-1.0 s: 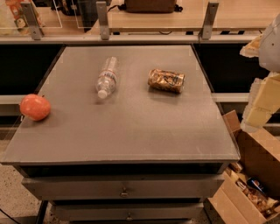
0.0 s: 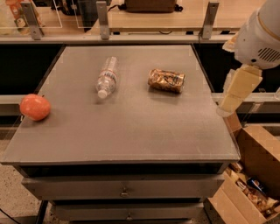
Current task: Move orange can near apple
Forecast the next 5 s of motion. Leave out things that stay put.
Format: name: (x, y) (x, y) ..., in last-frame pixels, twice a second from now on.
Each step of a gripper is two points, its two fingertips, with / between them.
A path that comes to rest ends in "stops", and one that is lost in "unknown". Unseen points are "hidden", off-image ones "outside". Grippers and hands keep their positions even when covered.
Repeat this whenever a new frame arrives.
orange can: (166, 81) (166, 81) (166, 81) (166, 81) (166, 81) (166, 81) (166, 81) (163, 78) (161, 72) (141, 73) (119, 78)
robot gripper: (222, 114)/(224, 47) (210, 104)/(216, 45) (198, 94)/(208, 42) (184, 96)/(196, 47) (170, 97)/(183, 51) (166, 98)/(176, 61) (164, 91)/(168, 72) (163, 87)/(167, 69) (161, 81)/(165, 62) (143, 82)/(146, 62) (121, 88)/(123, 67)

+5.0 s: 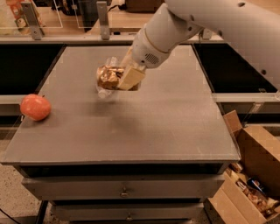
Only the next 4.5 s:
orange can: (119, 78) (111, 82) (101, 86) (88, 95) (79, 103) (71, 109) (66, 114) (65, 117) stops
robot gripper: (121, 88)/(123, 67) (114, 91)/(116, 70) (105, 96)/(106, 74) (93, 104)/(93, 83) (85, 112)/(84, 91) (77, 118)/(76, 96) (72, 123)/(71, 101) (72, 129)/(70, 100) (73, 141)/(70, 93) (73, 140)/(70, 91)

